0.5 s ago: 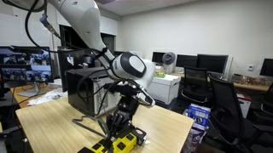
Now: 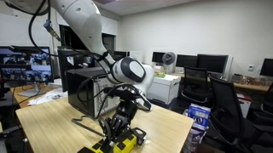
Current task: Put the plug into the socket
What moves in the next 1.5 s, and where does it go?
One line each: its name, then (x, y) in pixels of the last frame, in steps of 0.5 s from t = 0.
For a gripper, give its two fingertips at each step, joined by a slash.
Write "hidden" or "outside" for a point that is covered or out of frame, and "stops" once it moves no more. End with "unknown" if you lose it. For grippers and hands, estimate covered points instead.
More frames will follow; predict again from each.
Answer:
grey power plug: (106, 146) (111, 149) stops
gripper: (106, 151)/(103, 150) outside/(101, 151) (126, 130)/(110, 124) (138, 105)/(123, 103)

